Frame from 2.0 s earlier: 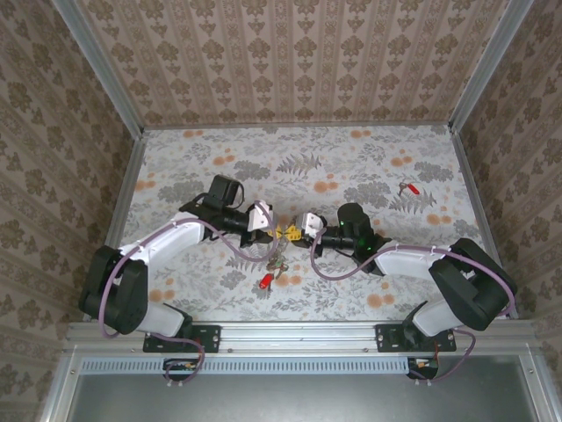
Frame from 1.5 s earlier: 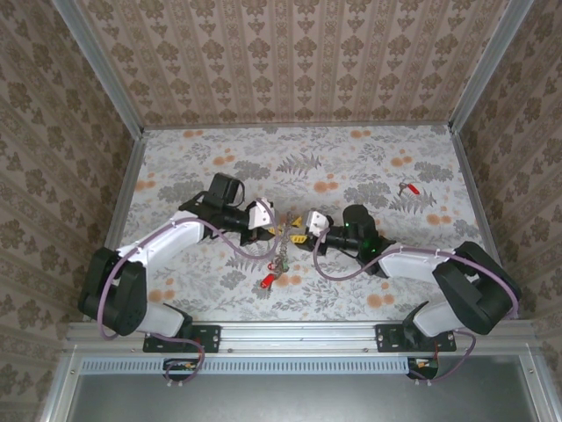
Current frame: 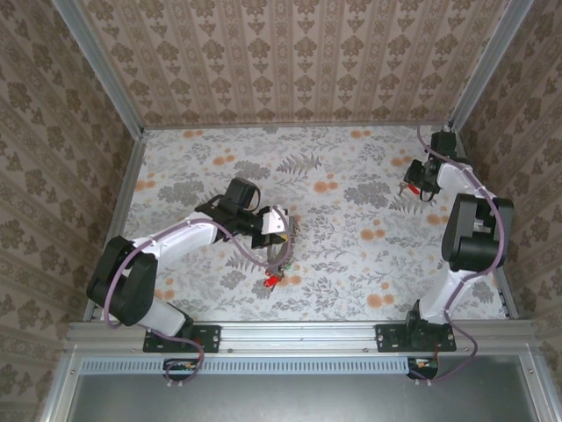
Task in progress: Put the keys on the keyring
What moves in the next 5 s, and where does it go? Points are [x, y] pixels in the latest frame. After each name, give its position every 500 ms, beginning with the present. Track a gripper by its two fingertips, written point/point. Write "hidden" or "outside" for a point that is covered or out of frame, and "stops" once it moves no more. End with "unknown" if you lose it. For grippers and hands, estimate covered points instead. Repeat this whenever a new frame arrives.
large metal keyring with tagged keys: [280, 249] [280, 249] [280, 249] [279, 250] [278, 251] [278, 251] [278, 251] [279, 251] [284, 248] [286, 235] [291, 237]
key with red tag: [408, 188] [407, 187] [398, 184] [386, 187] [384, 188] [384, 188] [383, 188] [377, 187] [333, 184] [308, 225] [305, 226]
robot's left gripper: [290, 237]/[290, 237] [290, 237]/[290, 237] [290, 237]/[290, 238] [290, 240]/[290, 240] [291, 243]/[291, 243] [292, 243]/[291, 244] [292, 243]/[292, 243] [291, 243]/[291, 244] [285, 233]/[285, 234] [286, 221]/[286, 221] [296, 223]/[296, 224]
robot's right gripper: [410, 179]/[418, 182] [409, 177]/[417, 181] [400, 177]/[405, 181] [383, 184]/[388, 187] [380, 178]/[388, 180] [381, 179]/[391, 182] [381, 185]/[385, 186] [378, 183]/[378, 183] [338, 179]/[338, 179] [308, 221]/[308, 220] [301, 227]/[302, 226]

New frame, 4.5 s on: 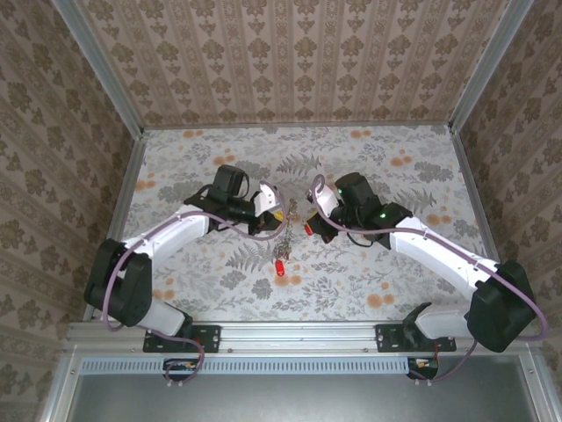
large metal keyring with tagged keys: [286, 235] [291, 237] [296, 238] [300, 235] [303, 231] [303, 235] [300, 242] [297, 249] [296, 252] stops
key with red tag: [308, 225] [305, 226] [304, 225] [307, 223] [311, 220] [312, 222] [312, 226] [312, 230] [309, 236] [304, 241] [301, 244]
robot's left gripper: [286, 221]/[286, 221] [296, 223]/[296, 223] [296, 223]/[296, 223] [297, 223]/[297, 223] [297, 222]/[297, 222] [296, 225]/[296, 225] [294, 232]/[294, 232] [292, 238]/[291, 238] [290, 243]/[290, 243] stops
robot's right gripper: [308, 221]/[308, 221] [301, 227]/[302, 226] [304, 221]/[304, 220] [304, 219]/[304, 219] [307, 215]/[307, 215] [309, 213]/[309, 213] [315, 218]/[316, 218] [312, 225]/[312, 225] [306, 237]/[306, 237] [304, 245]/[304, 245] [303, 241]/[303, 240]

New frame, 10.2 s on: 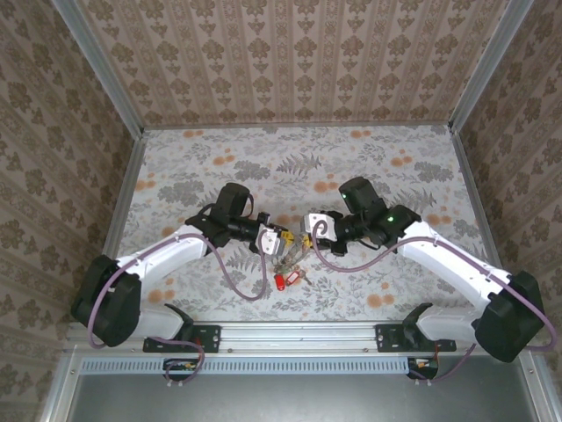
large metal keyring with tagged keys: [292, 254] [291, 253] [291, 252] [291, 251] [291, 250] [291, 250] [292, 249] [296, 244] stops
key with red tag: [306, 244] [303, 243] [302, 243] [301, 243] [301, 242] [304, 240] [307, 244] [335, 240] [354, 252] stops
robot's left gripper: [292, 240]/[292, 240] [293, 238]/[293, 238] [295, 238]/[295, 238] [296, 234]/[296, 234] [297, 234]/[297, 234] [298, 232]/[298, 233] [297, 232]/[297, 233] [292, 226]/[292, 227] stops
robot's right gripper: [305, 242]/[305, 242] [303, 244]/[303, 244] [301, 242]/[301, 241] [302, 241]/[302, 241] [303, 239]/[303, 238] [305, 241]/[305, 241] [311, 243]/[311, 243] [340, 235]/[340, 235] [359, 249]/[359, 248] [355, 245]/[357, 240] [347, 222]/[352, 212]

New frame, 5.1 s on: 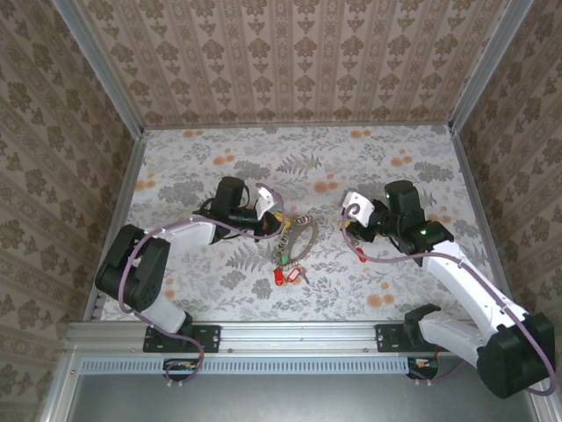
large metal keyring with tagged keys: [297, 244] [296, 246] [296, 248] [296, 249] [292, 249] [291, 242] [290, 232] [291, 229] [295, 232] [300, 232] [306, 231]
robot's left gripper: [290, 225]/[290, 225] [291, 233]/[291, 233] [292, 235]/[292, 235] [291, 235]/[291, 236] [289, 228]/[289, 231] [270, 198]/[274, 227] [288, 209]/[292, 232] [293, 216]/[295, 226] [297, 224]/[297, 225] [295, 228]/[295, 229] [293, 223]/[293, 224]
robot's right gripper: [340, 222]/[345, 209] [318, 235]/[319, 214] [308, 232]/[308, 214] [308, 238]/[306, 224] [307, 234]/[306, 232] [308, 223]/[308, 222] [306, 222]/[306, 220] [310, 222]/[310, 221] [313, 229]/[314, 223] [326, 236]/[331, 219] [323, 244]/[327, 226]

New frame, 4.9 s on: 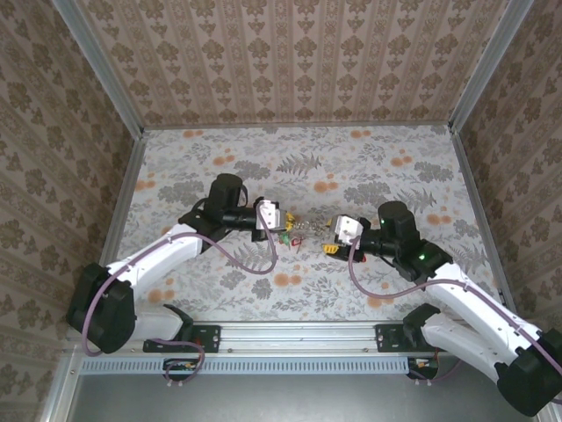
large metal keyring with tagged keys: [306, 230] [306, 235] [308, 235] [309, 235] [309, 234] [310, 234] [310, 233] [308, 236] [305, 244] [307, 242] [310, 237]
robot's left gripper: [293, 223]/[293, 223] [294, 225]/[293, 226] [297, 221]/[297, 221] [299, 222]/[299, 223] [300, 222]/[300, 222] [300, 220]/[300, 221] [300, 220]/[300, 221] [299, 222]/[298, 222] [295, 224]/[295, 227] [290, 204]/[283, 234] [301, 217]/[300, 237]
robot's right gripper: [323, 244]/[327, 226] [329, 236]/[331, 227] [326, 234]/[328, 226] [327, 232]/[328, 225] [326, 228]/[327, 223] [326, 222]/[327, 220] [328, 218]/[329, 215] [327, 220]/[328, 219] [321, 231]/[321, 230] [317, 233]/[318, 233] [318, 223]/[318, 222]

